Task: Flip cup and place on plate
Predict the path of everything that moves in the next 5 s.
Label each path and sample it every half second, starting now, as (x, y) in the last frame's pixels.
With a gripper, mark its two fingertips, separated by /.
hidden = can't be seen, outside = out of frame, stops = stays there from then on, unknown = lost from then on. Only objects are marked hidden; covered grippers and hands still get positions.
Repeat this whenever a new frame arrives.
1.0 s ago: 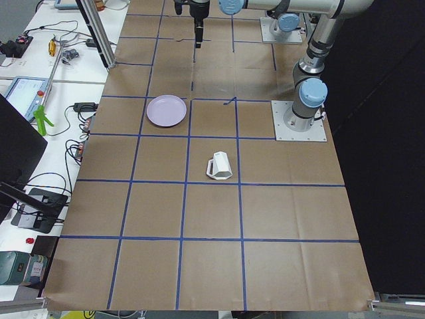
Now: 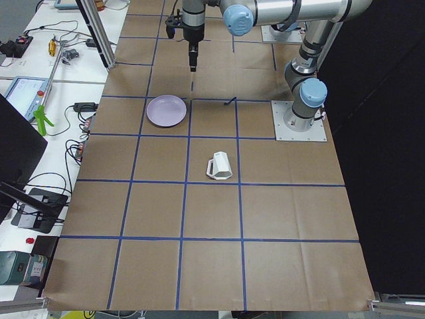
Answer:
white faceted cup: (220, 165) (220, 165) (220, 165) (220, 165) (220, 165) (220, 165) (220, 165) (220, 163) (219, 161) (215, 148) hidden
black robot gripper: (193, 71)/(193, 68) (207, 126)/(207, 120) (220, 170)/(220, 163) (230, 190)/(230, 185) (230, 170)/(231, 175) (227, 159)/(229, 169) (224, 157)/(225, 168) (221, 158)/(223, 166) (219, 159)/(220, 163) (214, 145)/(215, 148) (205, 124)/(205, 126)

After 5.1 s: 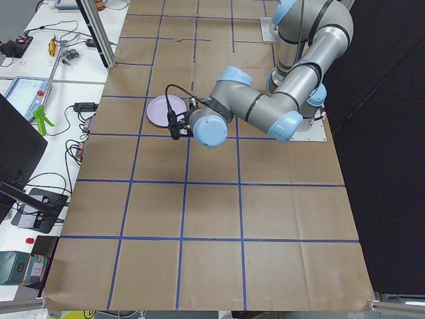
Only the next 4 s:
white faceted cup: hidden hidden (161, 79) (162, 89) (162, 100) (163, 104) stops
black robot gripper: (203, 120)/(203, 122) (178, 88)/(178, 88) (161, 70)/(161, 67) (161, 81)/(161, 78) (161, 92)/(162, 89) (162, 93)/(163, 88) (167, 83)/(168, 77) (186, 63)/(187, 58) (202, 46)/(203, 42)

